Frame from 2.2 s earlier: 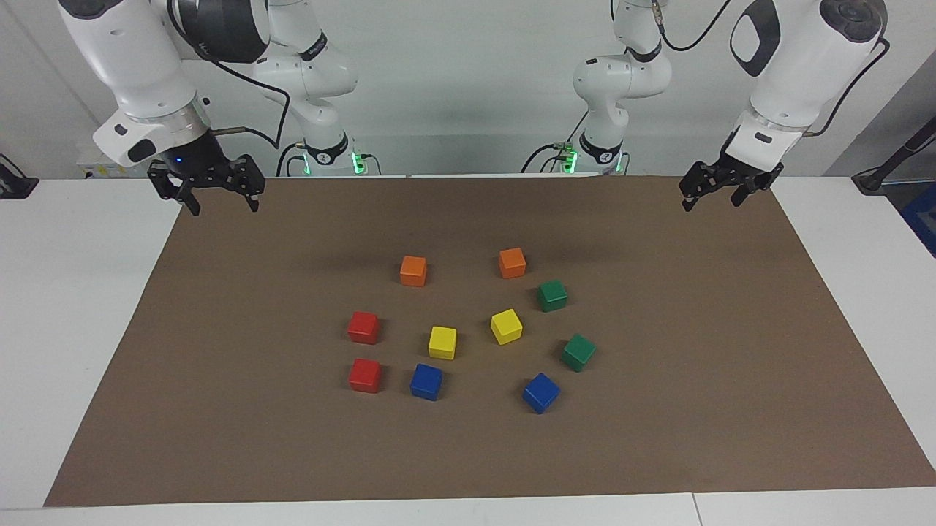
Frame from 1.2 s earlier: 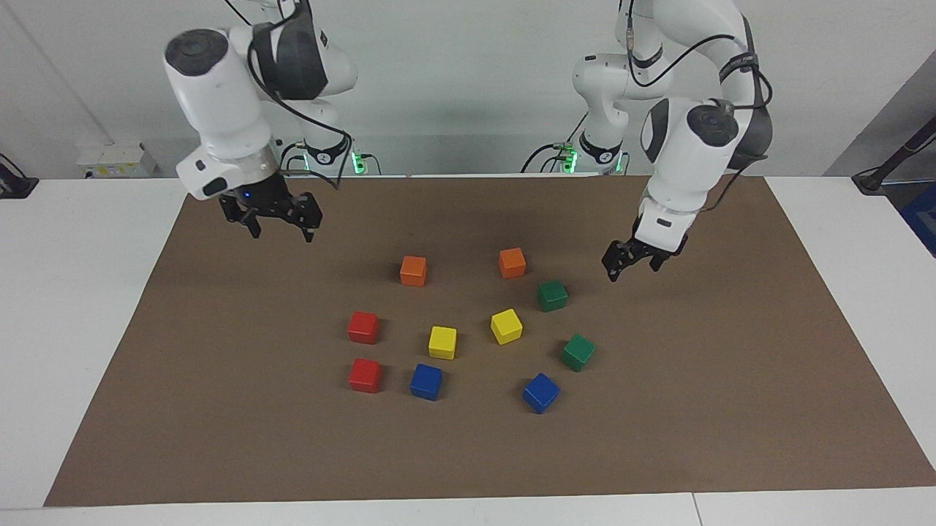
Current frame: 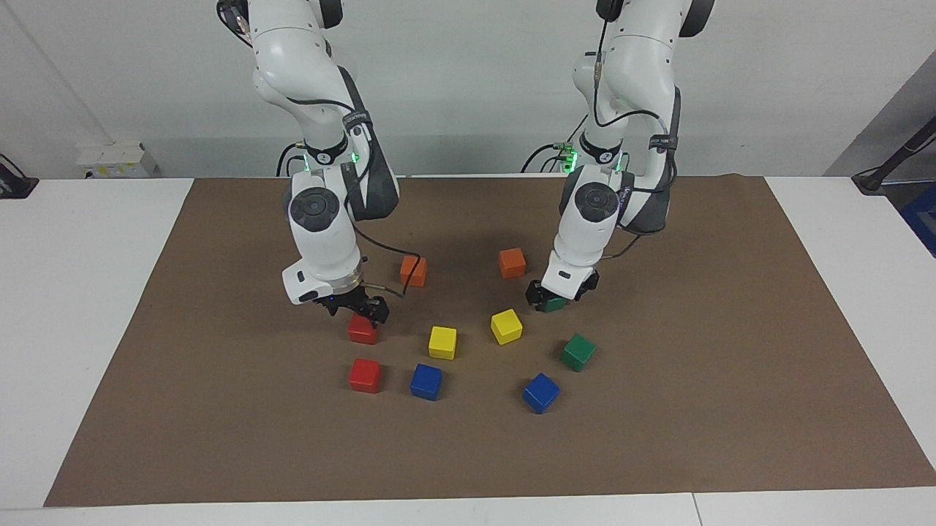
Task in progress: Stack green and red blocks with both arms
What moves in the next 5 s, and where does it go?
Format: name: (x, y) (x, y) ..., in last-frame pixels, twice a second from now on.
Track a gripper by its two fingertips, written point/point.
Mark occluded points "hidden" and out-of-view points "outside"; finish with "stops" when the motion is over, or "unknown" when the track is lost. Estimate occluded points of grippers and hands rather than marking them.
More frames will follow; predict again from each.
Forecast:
red cube: (364, 327) (363, 329) (356, 327) (315, 321) (254, 316) (259, 324) stops
red cube: (366, 376) (366, 376) (366, 376) (366, 376) (366, 376) (366, 376) (366, 376) (366, 376) (366, 376) (365, 377) (348, 362)
green cube: (551, 295) (554, 294) (636, 294) (701, 310) (692, 324) stops
green cube: (578, 352) (578, 352) (578, 352) (578, 352) (578, 352) (578, 352) (578, 352) (578, 352) (578, 352) (580, 352) (640, 319)
robot's left gripper: (538, 309)/(573, 300) (542, 302)/(562, 295) (634, 299)/(656, 295) (681, 319)/(703, 319) (677, 326)/(699, 326) (680, 321)/(719, 315) (604, 339)/(634, 317) (590, 362)/(616, 336) (571, 366)/(597, 341) (569, 368)/(588, 347) (615, 336)/(633, 324)
robot's right gripper: (335, 314)/(374, 326) (338, 319)/(375, 330) (351, 324)/(374, 331) (300, 312)/(325, 314) (245, 316)/(269, 316) (242, 323)/(275, 324) (248, 311)/(295, 312) (319, 350)/(364, 357) (331, 377)/(376, 384) (344, 382)/(386, 388) (351, 380)/(376, 384)

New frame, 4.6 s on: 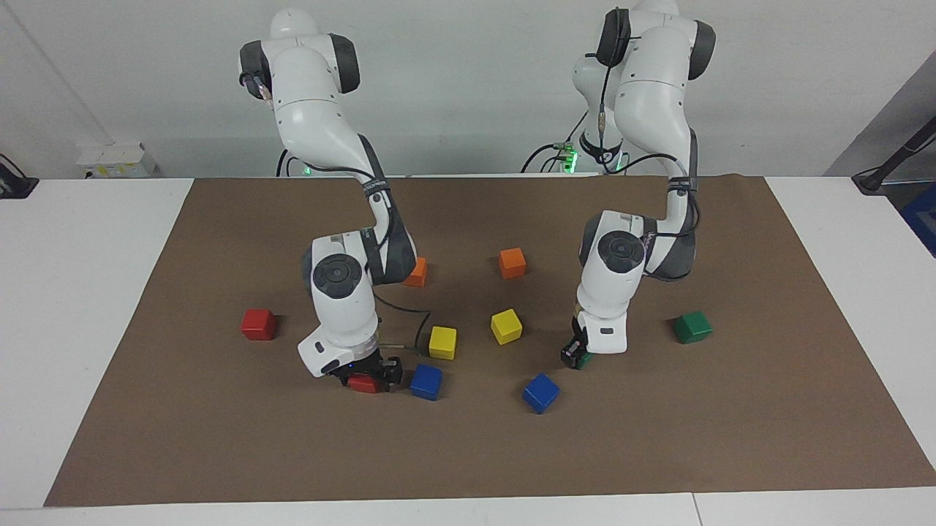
red cube: (364, 377) (342, 356) (282, 325) (248, 312) (250, 314) stops
green cube: (581, 352) (664, 306) (702, 293) (700, 306) stops
robot's left gripper: (573, 365)/(587, 350) (648, 314)/(669, 304) (688, 298)/(711, 295) (682, 318)/(704, 315) (688, 319)/(710, 315) (688, 322)/(709, 319) (685, 322)/(711, 318) (684, 317)/(722, 311) (700, 241)/(742, 234) (693, 221)/(735, 215) (693, 205)/(737, 200)
robot's right gripper: (345, 383)/(386, 389) (348, 373)/(372, 377) (265, 325)/(290, 327) (240, 324)/(264, 326) (243, 328)/(267, 330) (240, 322)/(277, 325) (212, 267)/(263, 266) (213, 215)/(265, 211) (218, 215)/(270, 211) (208, 215)/(261, 213) (210, 216)/(262, 214)

